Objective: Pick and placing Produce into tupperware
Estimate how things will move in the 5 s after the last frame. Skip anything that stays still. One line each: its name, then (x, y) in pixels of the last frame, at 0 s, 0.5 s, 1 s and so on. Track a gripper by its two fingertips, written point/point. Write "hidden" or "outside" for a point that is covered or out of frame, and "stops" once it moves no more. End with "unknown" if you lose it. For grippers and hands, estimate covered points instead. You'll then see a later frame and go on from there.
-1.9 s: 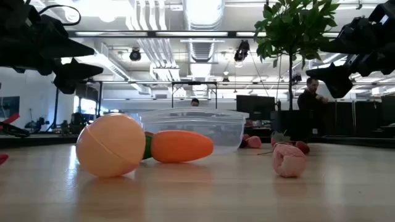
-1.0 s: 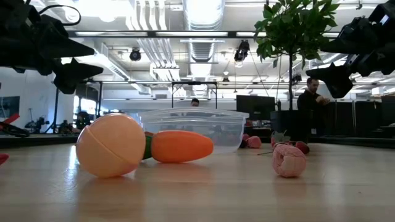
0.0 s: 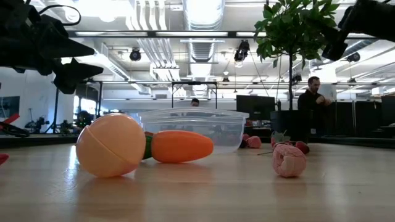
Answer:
dark red berry: (301, 148) (301, 148) (301, 148) (301, 148) (301, 148) (301, 148) hidden hidden hidden hidden (228, 144)
robot's right gripper: outside/(302, 19) outside/(282, 3) (322, 67)/(337, 76) (307, 116)/(316, 119) (315, 141)/(311, 137) (305, 158)/(304, 154) (297, 156)/(299, 154) (295, 153)/(296, 152) (281, 108)/(281, 110) (219, 107)/(223, 110) (250, 88)/(255, 92)

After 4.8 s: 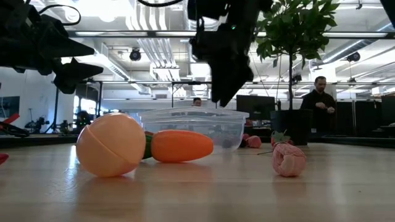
dark cherry with stem: (281, 151) (281, 151) (281, 151) (281, 151) (280, 147) (266, 105) hidden hidden hidden hidden hidden
robot's right gripper: (216, 100)/(222, 104) (266, 97)/(270, 104) (290, 138)/(287, 139) (282, 158)/(279, 154) (281, 158)/(280, 156) (274, 93)/(273, 95) (209, 86)/(212, 90) (272, 102)/(281, 105) (297, 123)/(304, 130) (334, 135)/(314, 140) (294, 183)/(271, 172)

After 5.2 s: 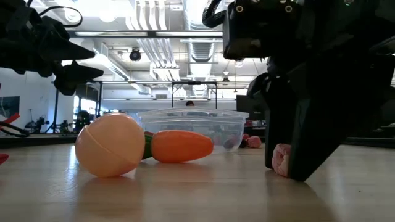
wrinkled pink fruit: (288, 160) (280, 148) (233, 63) (214, 104) hidden hidden hidden hidden hidden hidden hidden
robot's right gripper: (292, 186)/(270, 173) (274, 159)/(266, 155) (227, 66)/(230, 68) (200, 108)/(204, 109) (217, 100)/(226, 103) (290, 120)/(306, 125) (288, 126)/(309, 132) (275, 139)/(296, 143) (271, 145)/(287, 146) (273, 147)/(289, 148) (273, 146)/(284, 147)

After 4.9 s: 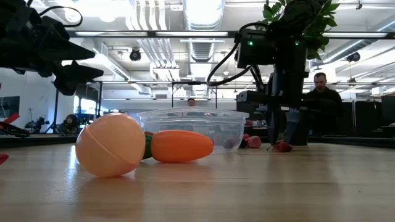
red strawberry: (281, 145) (281, 145) (273, 127) (235, 102) (214, 118) (214, 142) stops
robot's left gripper: (102, 76)/(95, 61) (102, 76)/(95, 61) (102, 76)/(95, 61) (101, 75)/(92, 64) (101, 72)/(86, 77) stops
robot's right gripper: (273, 146)/(285, 147) (274, 146)/(285, 148) (272, 141)/(279, 142) (225, 71)/(231, 75) (200, 85)/(215, 92) (265, 107)/(278, 107) (267, 129)/(281, 130) (270, 141)/(284, 140) (262, 137)/(275, 137) (266, 149)/(278, 148) (267, 150)/(279, 148)

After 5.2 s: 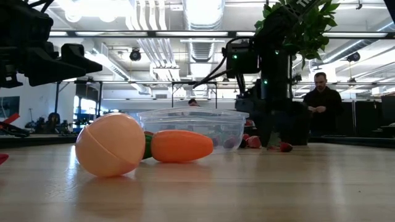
strawberry with green leaves: (272, 141) (278, 141) (278, 140) (249, 103) hidden hidden hidden hidden hidden hidden hidden
wrinkled pink fruit: (254, 142) (254, 142) (254, 142) (254, 142) (254, 142) (254, 142) (254, 142) (254, 142) (254, 142) (254, 142) (250, 133)
robot's right gripper: (263, 147)/(276, 146) (269, 149)/(283, 147) (271, 148)/(280, 147) (244, 115)/(253, 117) (199, 83)/(212, 92) (203, 81)/(220, 87) (245, 104)/(256, 107) (249, 134)/(260, 133) (252, 145)/(258, 144) (252, 147)/(257, 146) (246, 133)/(249, 134)

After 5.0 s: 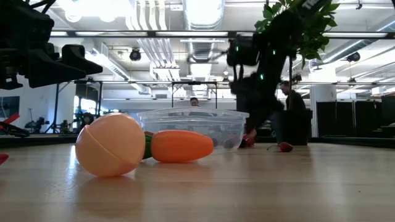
dark red berry: (230, 144) (230, 144) (235, 143) stops
wrinkled pink fruit: (250, 133) (225, 92) (217, 129) (213, 144) stops
red berry with stem: (285, 147) (285, 147) (285, 147) (285, 147) (285, 147) (286, 147) (252, 85) (234, 107) (223, 144) stops
robot's right gripper: (246, 133)/(249, 134) (218, 92)/(222, 97) (260, 103)/(265, 108) (286, 136)/(289, 137) (282, 149)/(284, 149) (285, 152)/(287, 152) (262, 77)/(263, 79) (217, 105)/(220, 107) (247, 74)/(240, 87) (195, 74)/(195, 93) (215, 81)/(230, 84)

